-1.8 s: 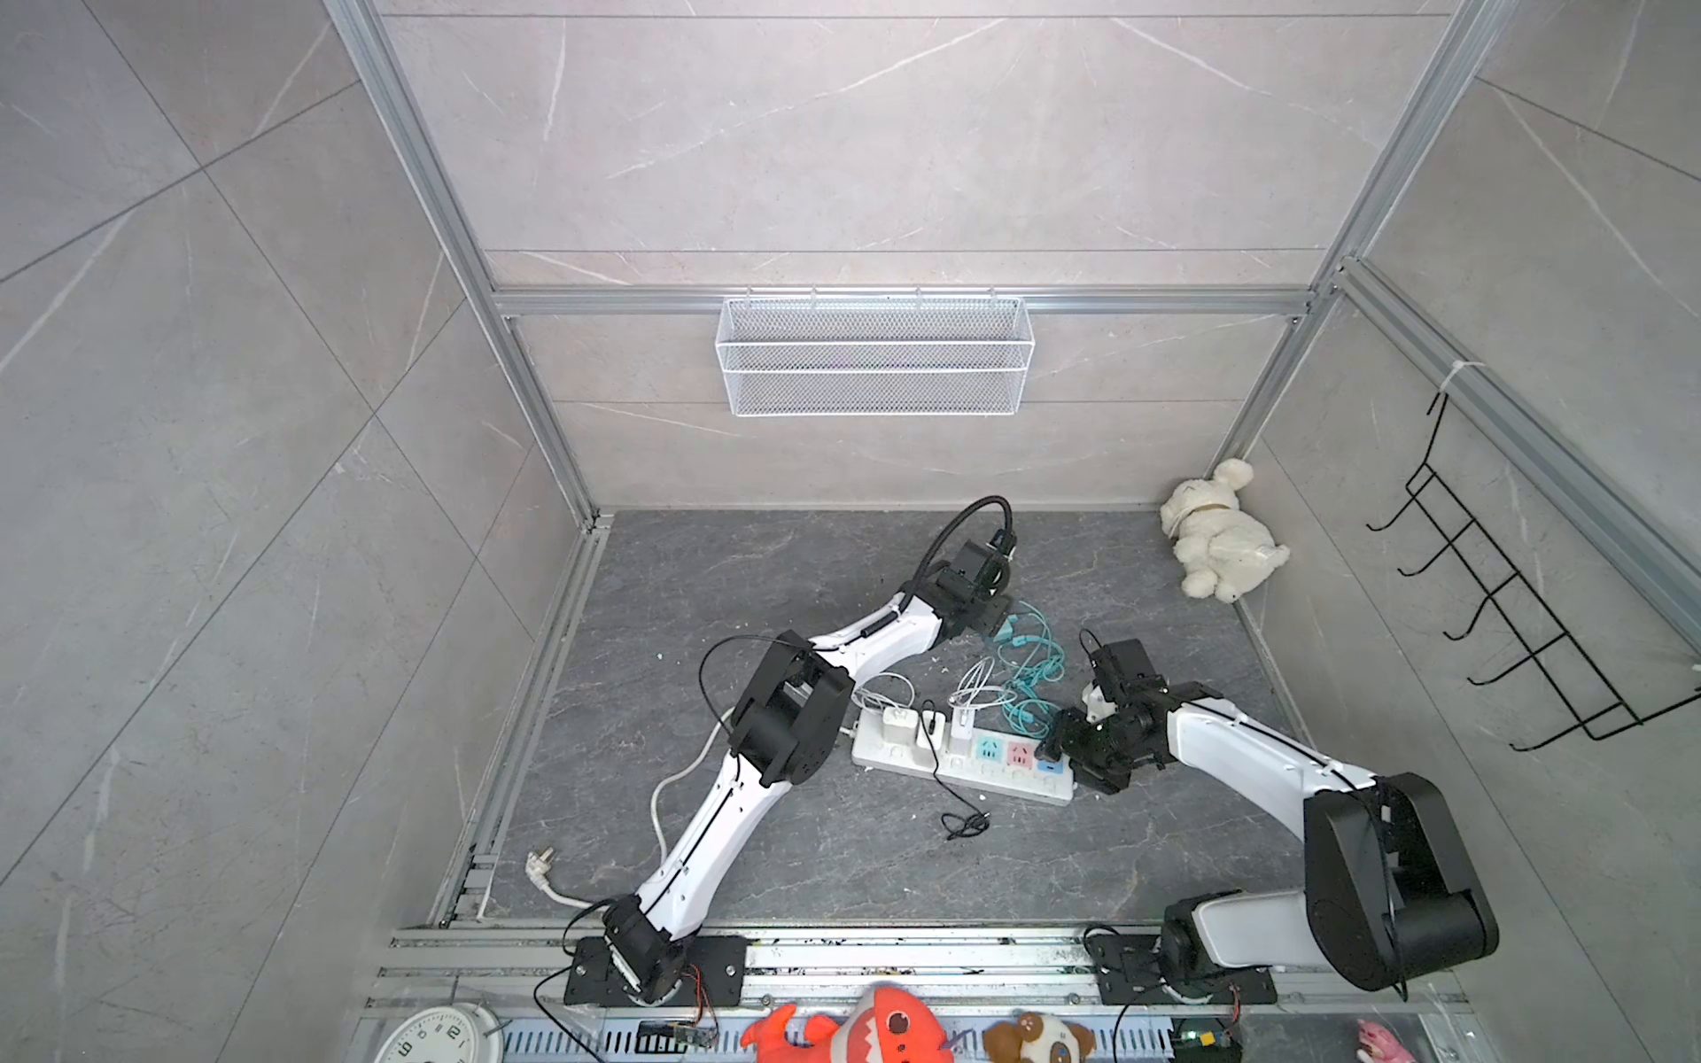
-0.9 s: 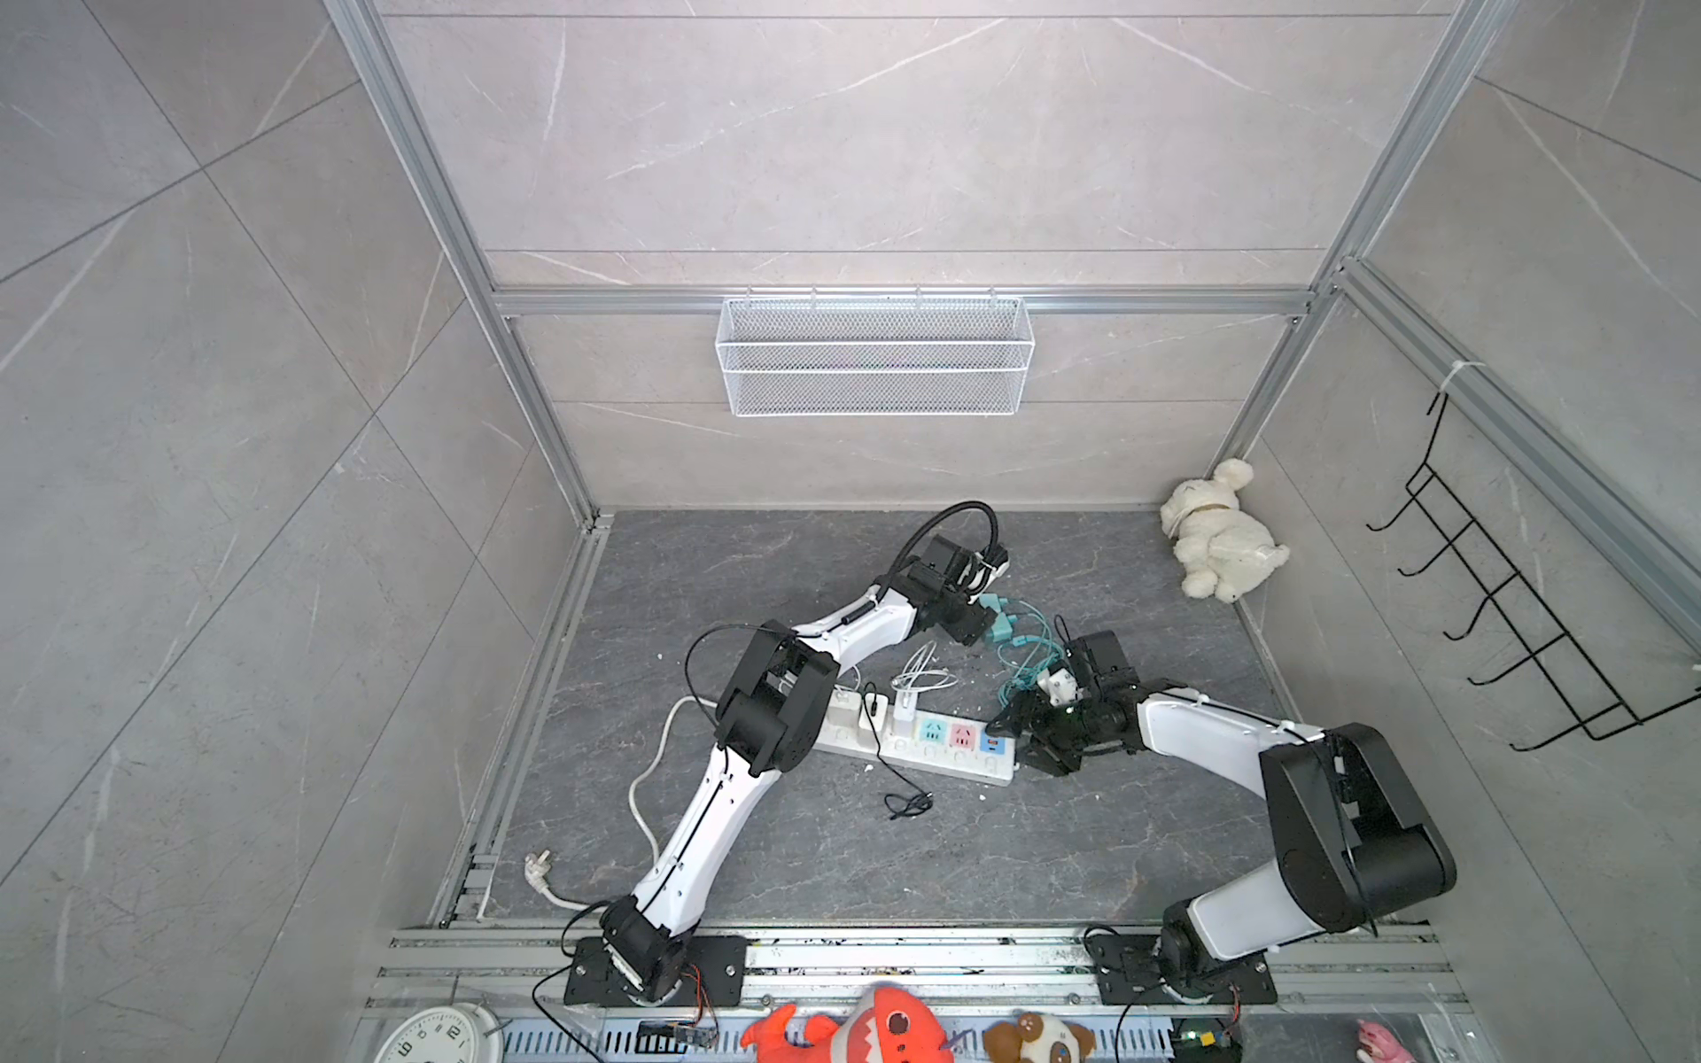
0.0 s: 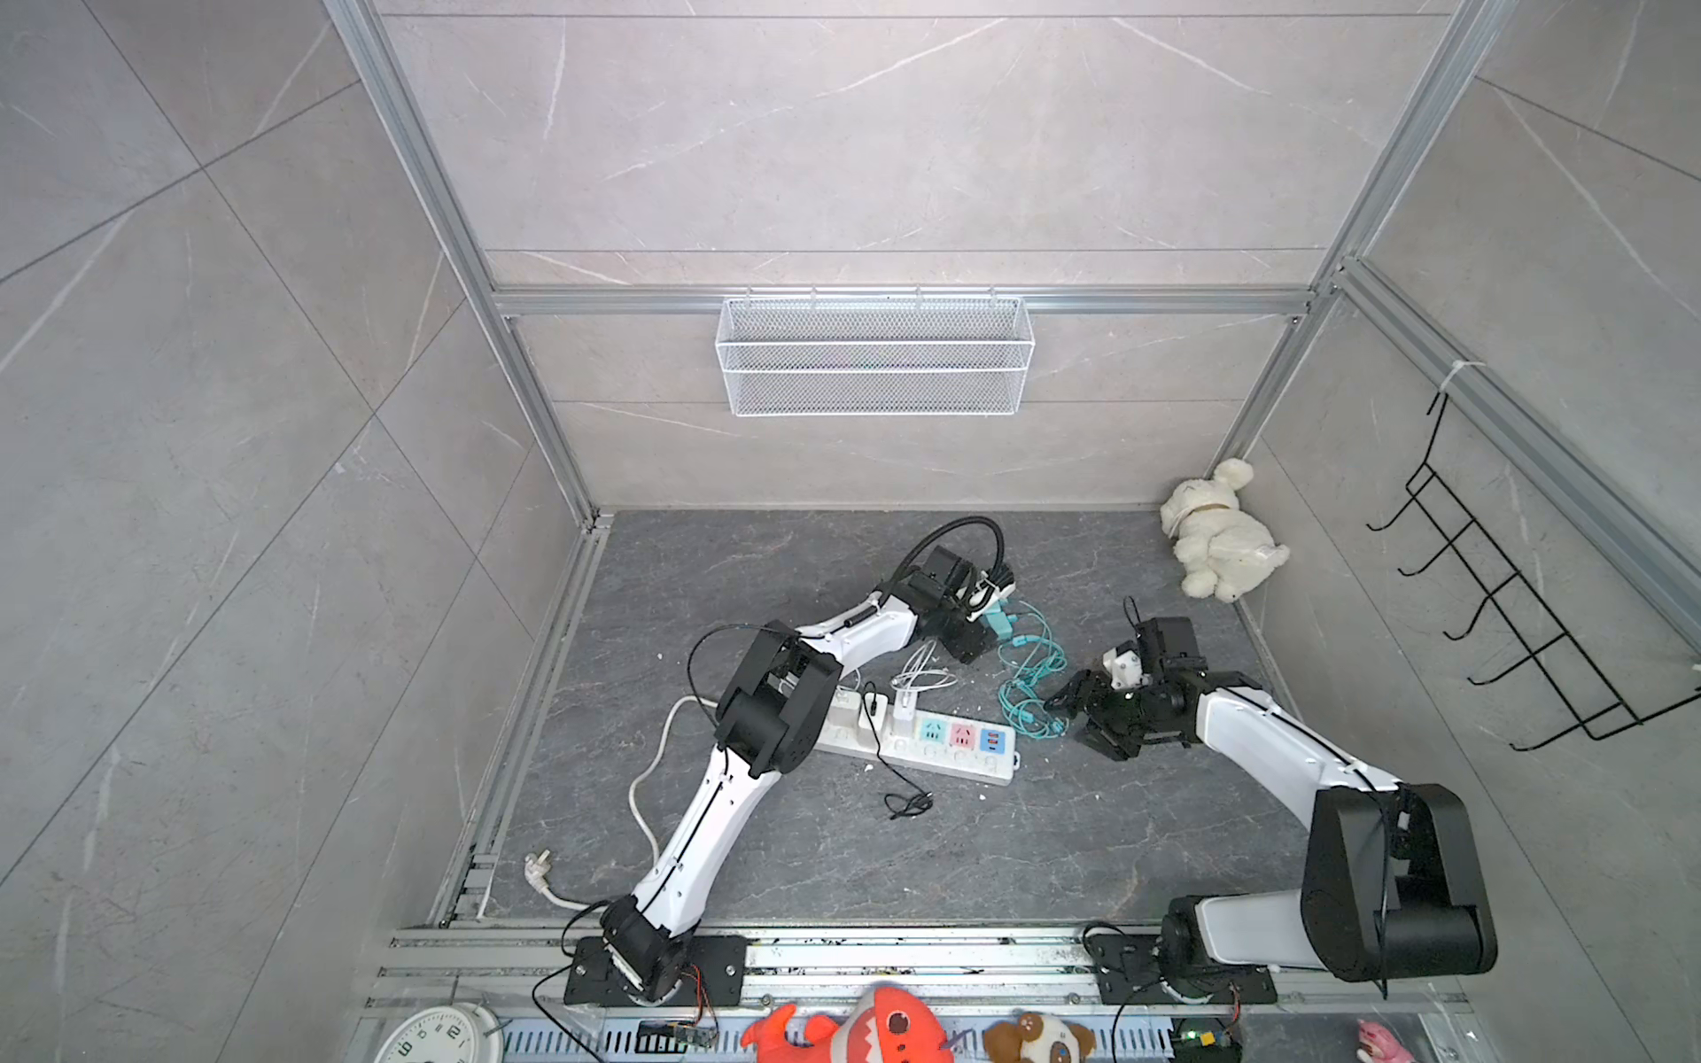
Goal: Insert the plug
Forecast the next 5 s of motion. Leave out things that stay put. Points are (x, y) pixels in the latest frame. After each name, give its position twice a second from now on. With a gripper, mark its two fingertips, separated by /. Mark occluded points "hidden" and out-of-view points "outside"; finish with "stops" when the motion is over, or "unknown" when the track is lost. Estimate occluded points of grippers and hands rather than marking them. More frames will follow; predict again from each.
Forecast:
teal charger plug: (999, 622) (1002, 625) (1002, 625) (1002, 630) (1002, 630) (1002, 613) (990, 570) (982, 543) (1018, 560) (1039, 625) (1011, 678)
robot's left gripper: (971, 617)/(994, 646) (994, 600)/(1016, 630) (993, 611)/(1014, 638) (990, 632)/(1010, 658) (988, 635)/(1004, 656) (980, 634)/(995, 653) (968, 557)/(986, 578) (950, 539)/(973, 560) (995, 542)/(1019, 566) (1026, 631)/(1046, 660) (995, 671)/(1012, 702)
robot's right gripper: (1045, 707)/(1074, 735) (1061, 703)/(1088, 732) (1069, 705)/(1094, 734) (1072, 658)/(1095, 687) (1055, 610)/(1076, 637) (1055, 568)/(1074, 595) (1021, 577)/(1040, 604) (1036, 600)/(1059, 623) (1072, 649)/(1104, 670) (1108, 706)/(1148, 728) (1061, 608)/(1087, 629)

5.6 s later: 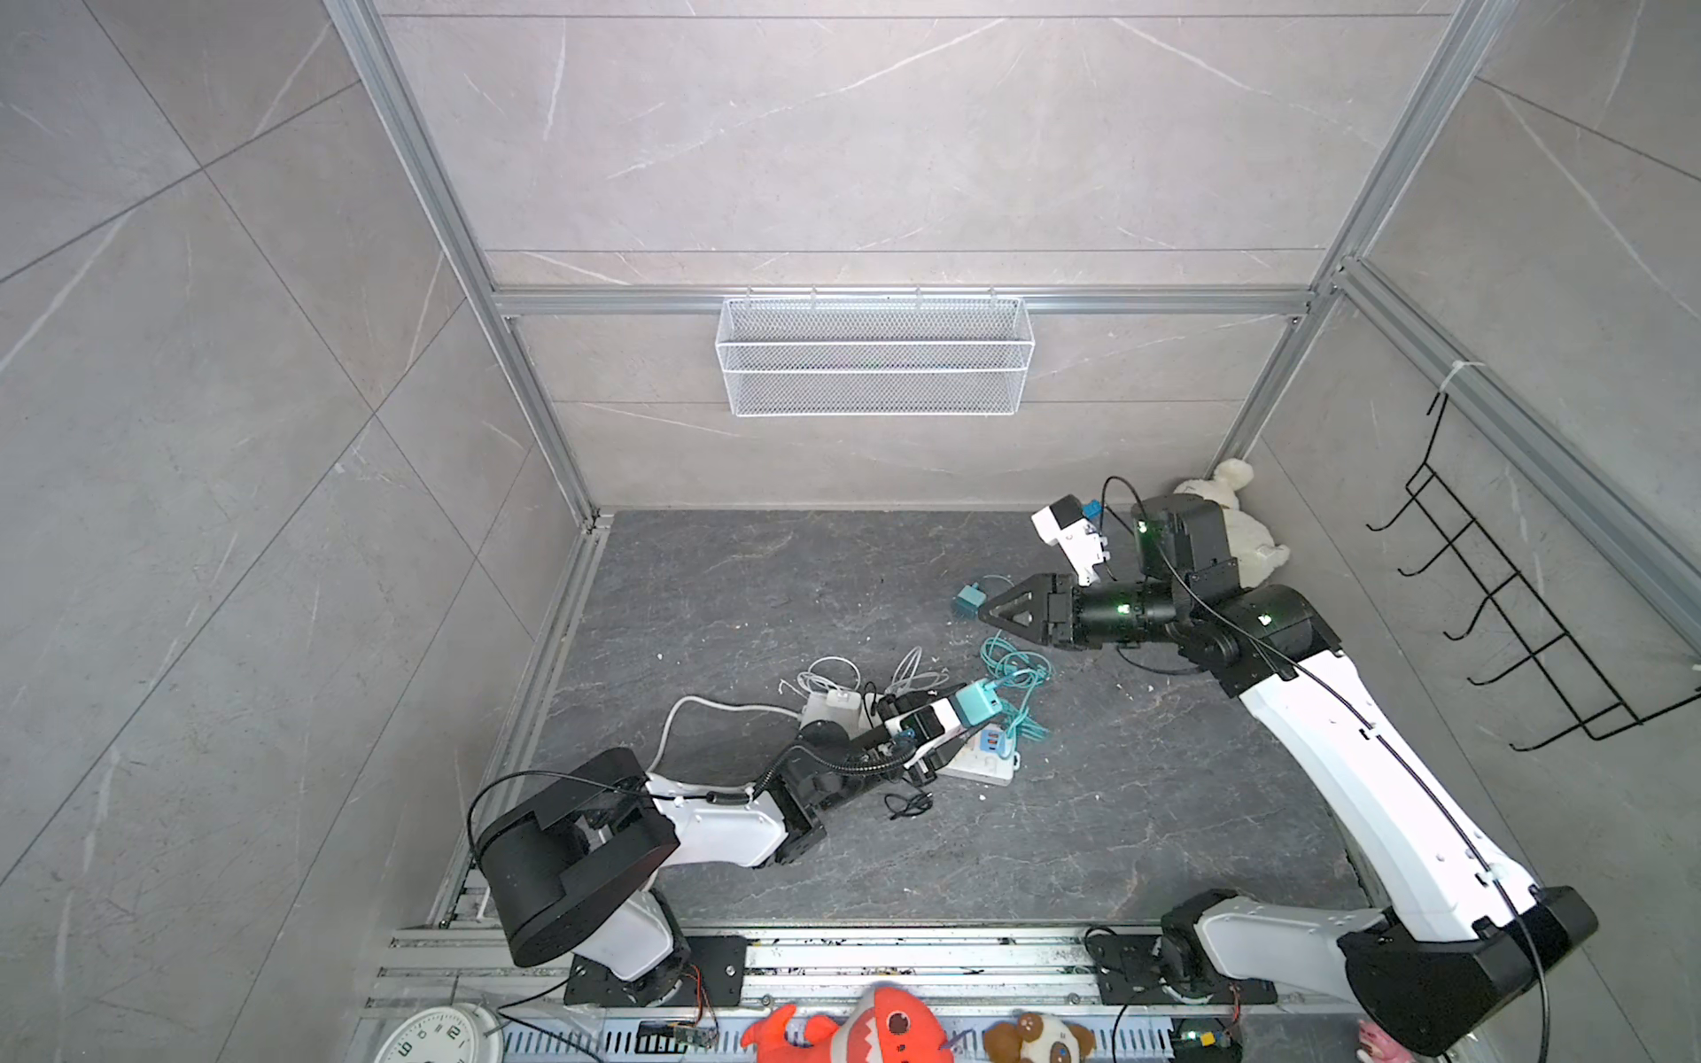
teal charger plug: (978, 702) (977, 705) (978, 708) (978, 711) (980, 714) (982, 716) (990, 690) (989, 649) (964, 664) (970, 707) hidden
robot's left gripper: (968, 690)/(985, 721) (966, 693)/(982, 725) (971, 698)/(987, 730) (973, 699)/(988, 732) (974, 700)/(989, 733) (973, 703)/(988, 736) (959, 685)/(984, 733) (848, 676)/(886, 708) (760, 728)/(800, 737) (787, 740)/(818, 743) (812, 699)/(834, 698)
robot's right gripper: (980, 613)/(999, 618) (1014, 704)/(1031, 699) (1004, 723)/(1023, 721) (973, 718)/(996, 713) (967, 713)/(986, 708) (972, 717)/(985, 713) (984, 701)/(998, 696) (990, 637)/(1008, 629) (954, 664)/(968, 652) (985, 733)/(998, 719) (997, 758)/(1012, 746)

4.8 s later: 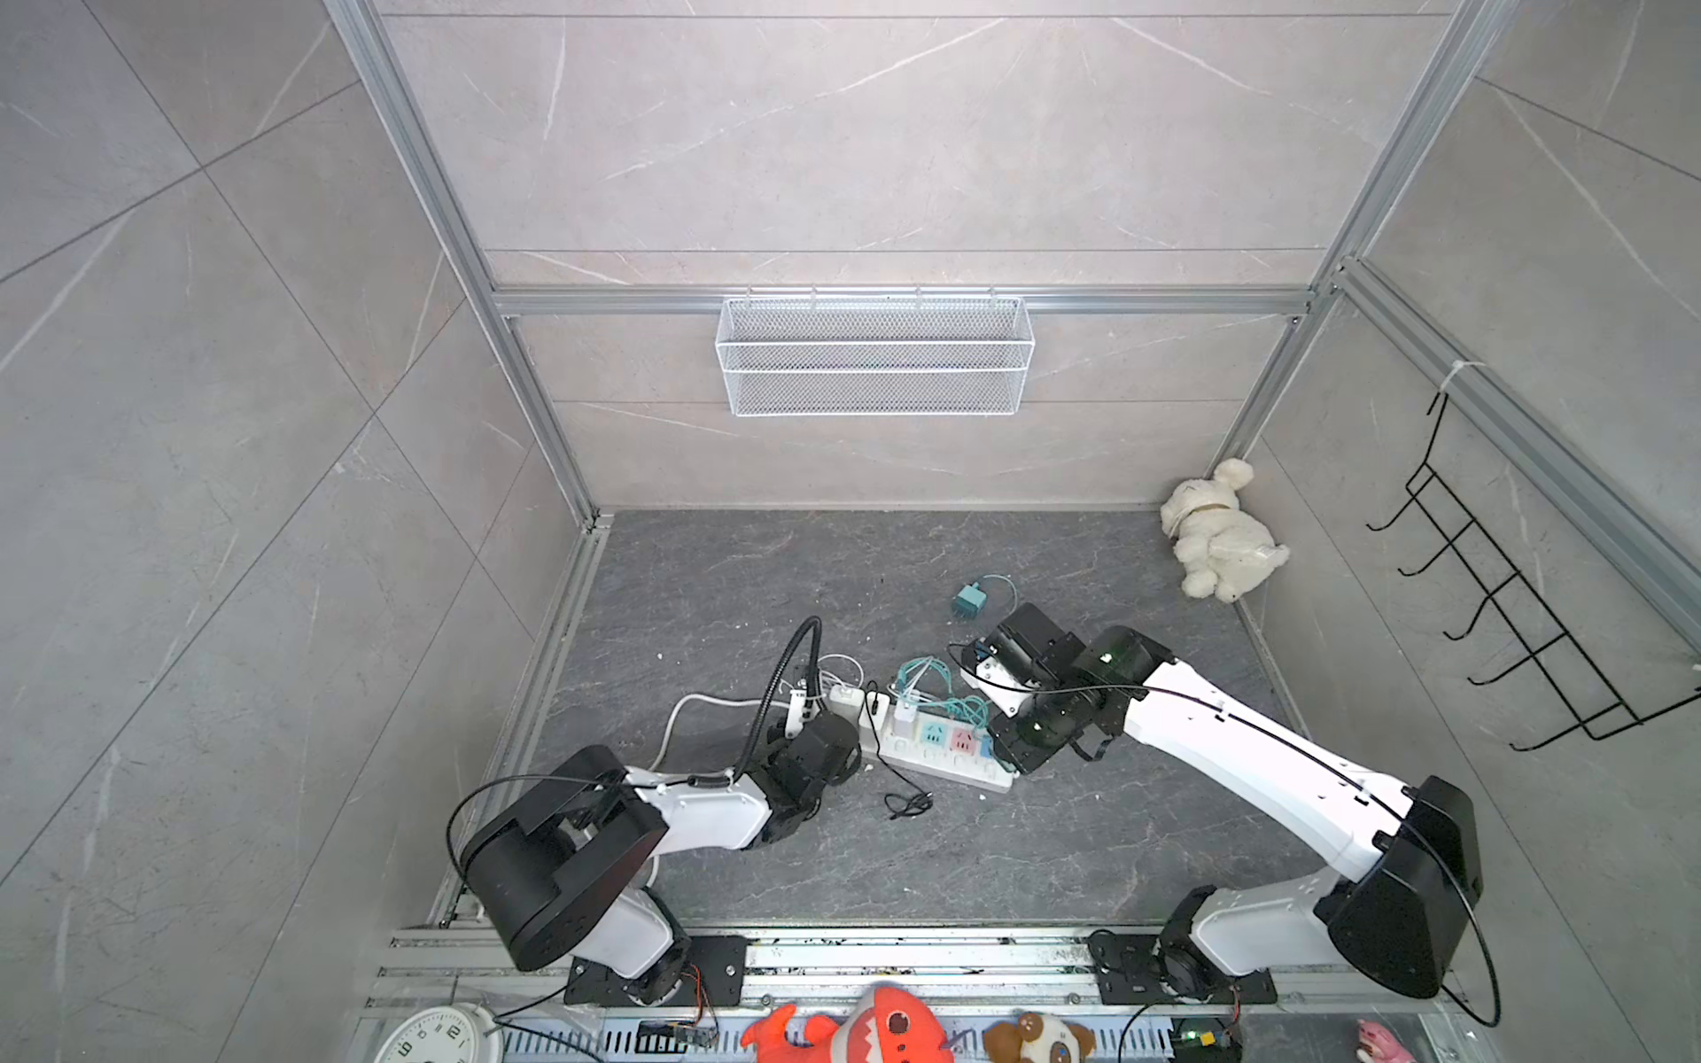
white power strip: (914, 741) (930, 753) (930, 758) (932, 762) stops
teal charger plug: hidden hidden hidden (1009, 632) (1047, 742) (1002, 797) hidden hidden hidden hidden hidden
robot's left gripper: (803, 718)/(828, 719) (839, 671)/(860, 671) (847, 658)/(866, 658) (862, 656)/(880, 657) (887, 657)/(906, 661) (864, 661)/(894, 667) (843, 664)/(875, 670) stops
robot's right gripper: (1001, 753)/(1015, 741) (957, 748)/(970, 737) (933, 628)/(947, 619) (1008, 623)/(1026, 619) (1045, 740)/(1063, 736) (985, 799)/(1002, 790) (947, 774)/(964, 766) stops

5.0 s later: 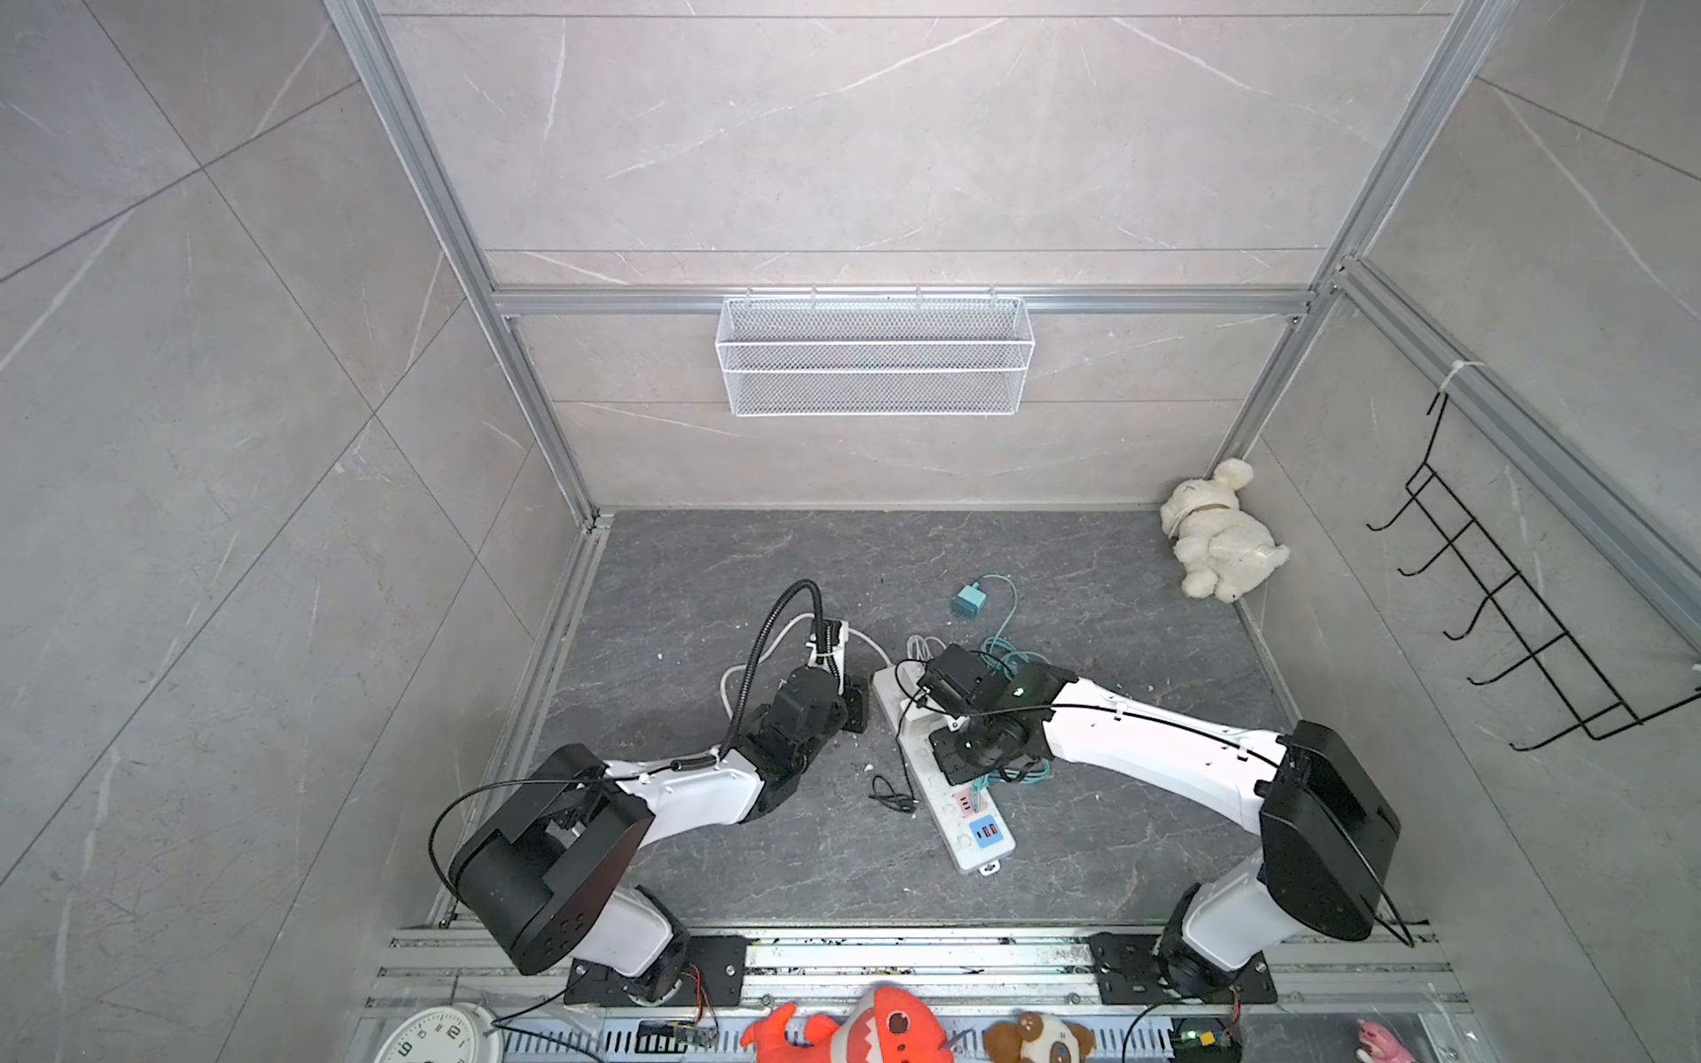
white power strip: (944, 768) (944, 768) (944, 768) (938, 765) (925, 757) (912, 748) (896, 733) stops
robot's left gripper: (842, 664)/(872, 670) (842, 663)/(873, 668) (837, 667)/(867, 672) (834, 668)/(864, 673) (821, 663)/(852, 669) (803, 665)/(837, 671) (781, 666)/(819, 671) (765, 671)/(806, 675) (807, 625)/(849, 633) (918, 564)/(953, 582) (932, 567)/(963, 584)
robot's right gripper: (947, 763)/(964, 756) (950, 761)/(968, 754) (948, 767)/(965, 760) (946, 770)/(963, 763) (943, 770)/(960, 763) (916, 750)/(933, 742) (881, 731)/(905, 720) (876, 736)/(909, 721) (941, 808)/(976, 794) (1064, 743)/(1108, 752) (1029, 586)/(1065, 595)

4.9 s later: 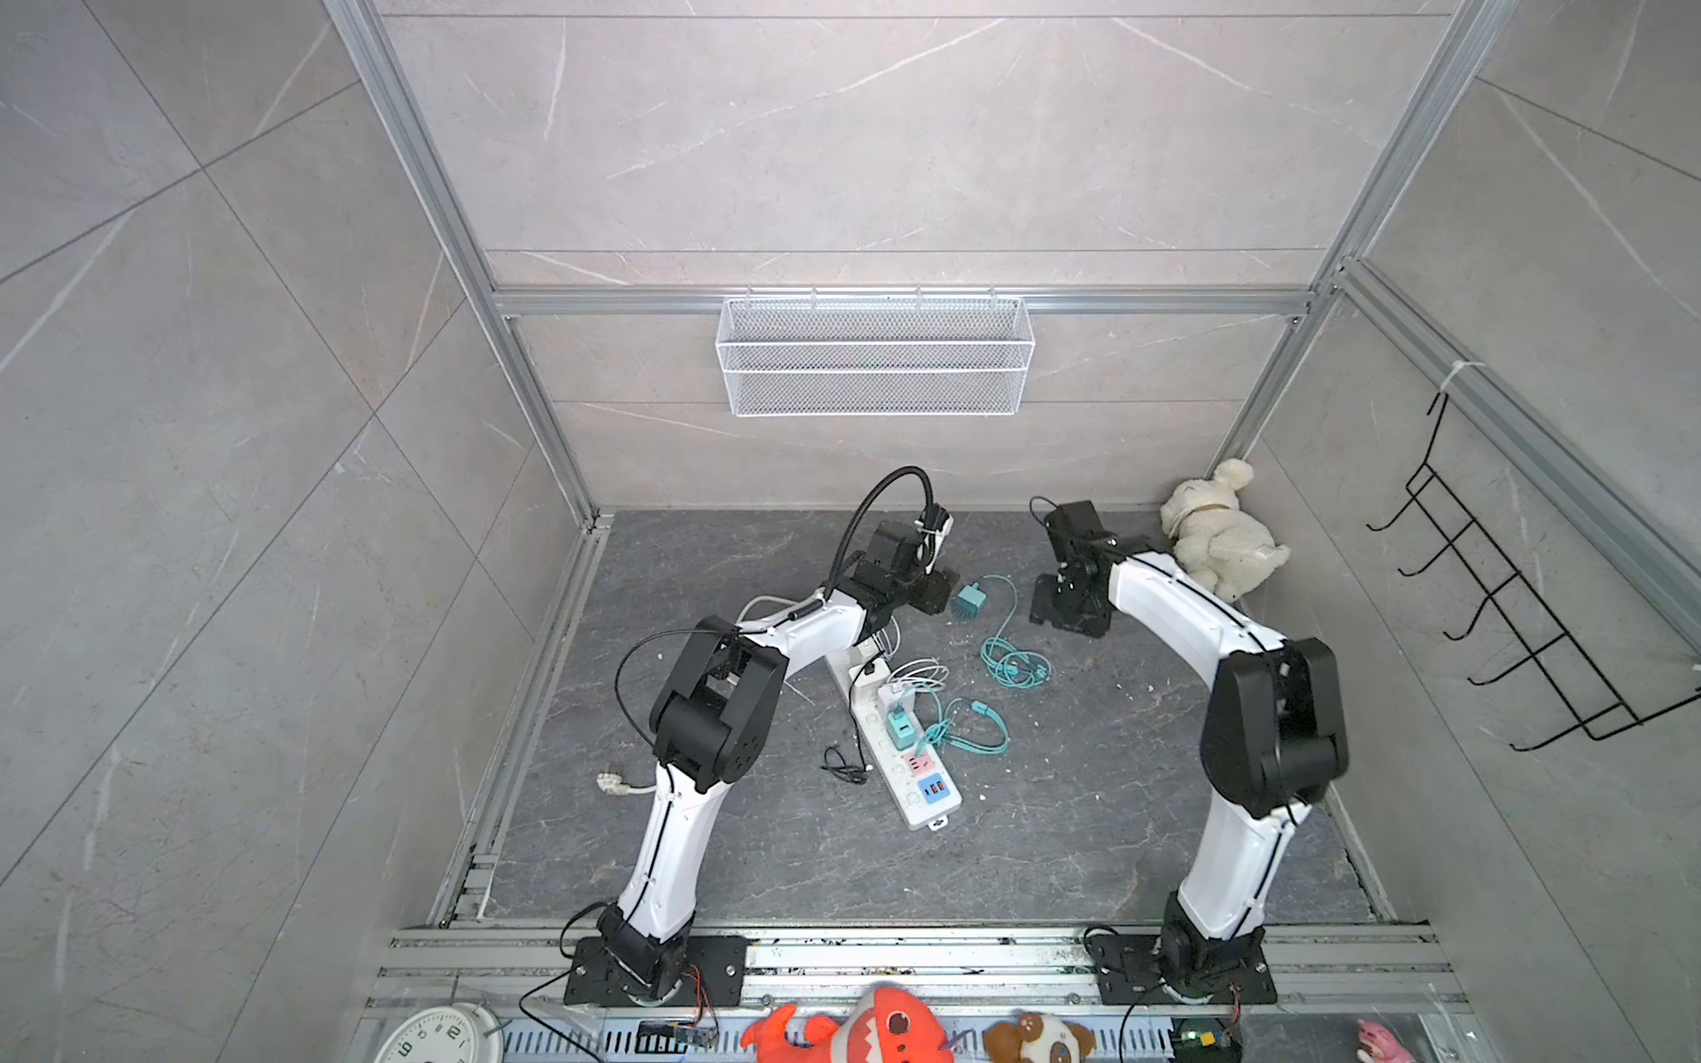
teal charger plug: (970, 598) hidden (975, 606) (999, 644) (1013, 667) hidden hidden hidden hidden hidden hidden
robot's left gripper: (929, 563)/(961, 580) (951, 580)/(982, 597) (940, 624)/(971, 642) (944, 622)/(975, 640) (997, 658)/(1027, 682) (1013, 647)/(1041, 667) (1008, 657)/(1035, 672) (1014, 659)/(1038, 672) (1011, 661)/(1033, 672) (1001, 667)/(1029, 681) (996, 674)/(1021, 686)
robot's right gripper: (1040, 616)/(1077, 624) (971, 552)/(997, 561) (940, 571)/(963, 579) (958, 619)/(984, 627) (999, 620)/(1029, 633) (1072, 630)/(1102, 649) (1075, 644)/(1105, 663) (1078, 643)/(1108, 662) (1086, 651)/(1116, 670) stops

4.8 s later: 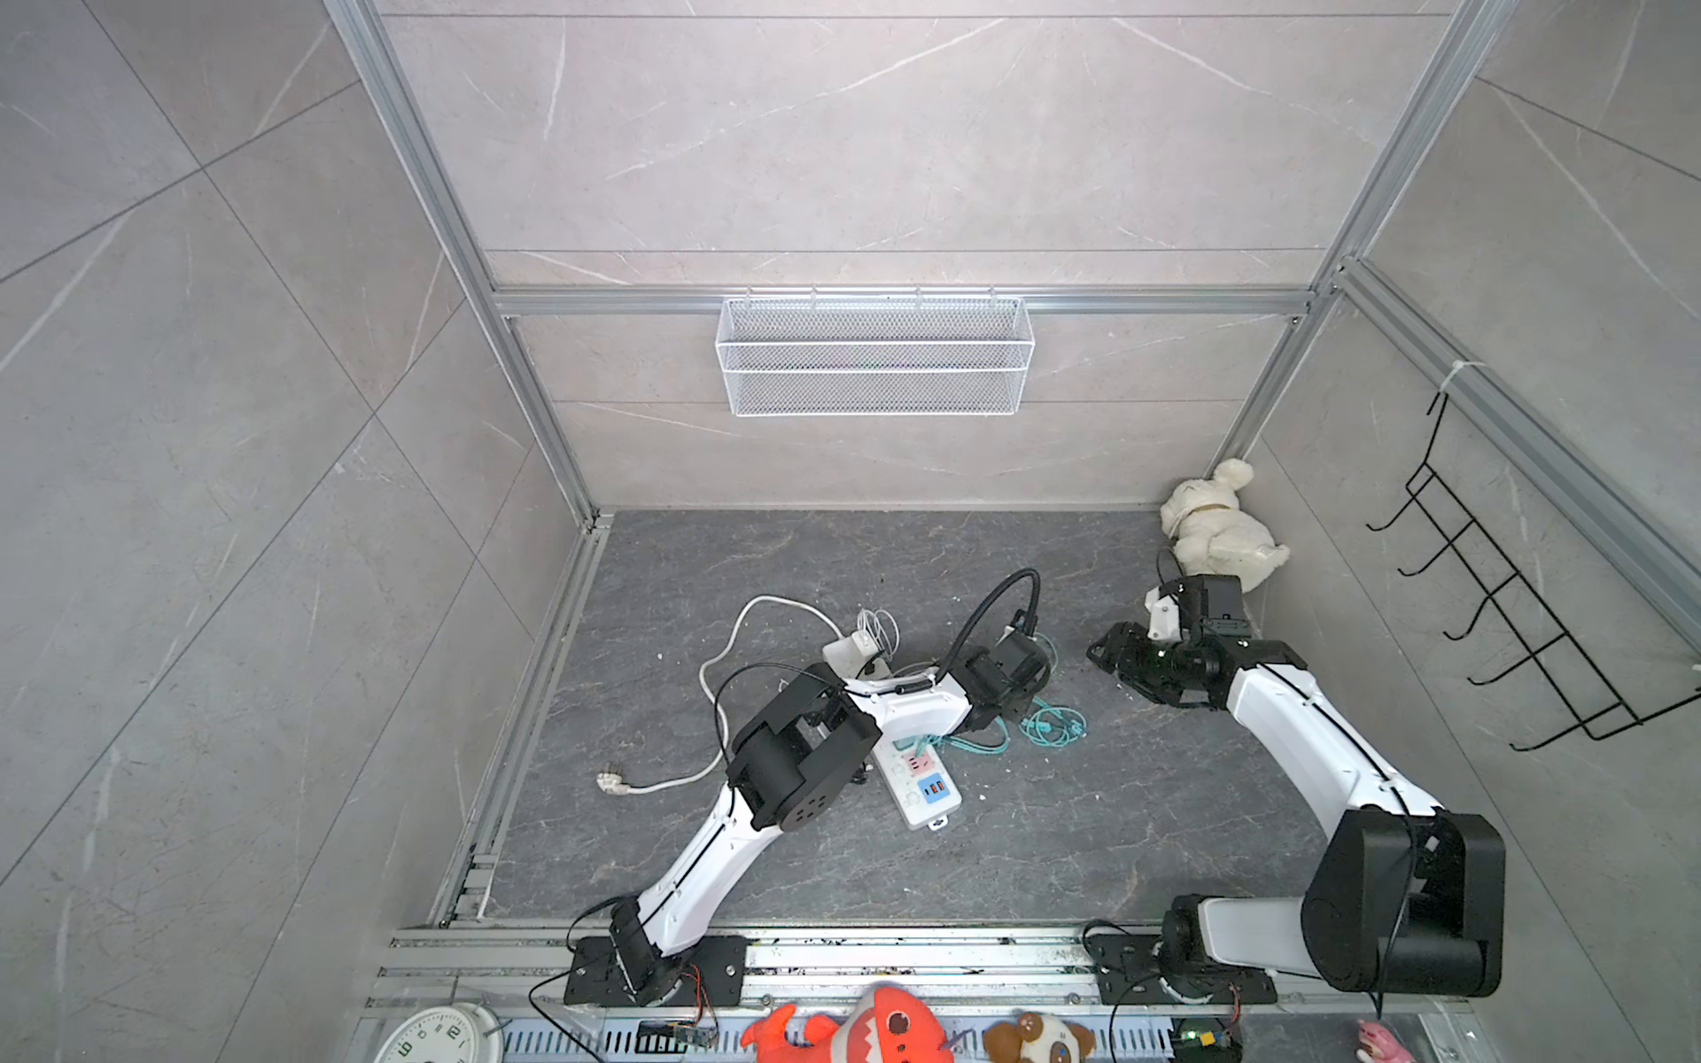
teal charger plug: hidden hidden (1006, 576) (917, 525) (967, 584) (1032, 628) (1019, 655) (1007, 671) stops
robot's left gripper: (995, 674)/(1023, 688) (1004, 675)/(1027, 688) (985, 563)/(1007, 578) (900, 534)/(922, 550) (962, 593)/(982, 621) (1027, 617)/(1042, 648) (1004, 664)/(1019, 696) (987, 669)/(1003, 702) stops
robot's right gripper: (1088, 652)/(1118, 671) (1096, 651)/(1126, 670) (1123, 672)/(1156, 692) (1087, 678)/(1111, 696) (1075, 658)/(1092, 674) (1093, 679)/(1108, 691) (1109, 597)/(1121, 610) (980, 627)/(1001, 621) (1007, 698)/(1027, 690) (998, 676)/(1022, 670) (985, 677)/(1004, 672)

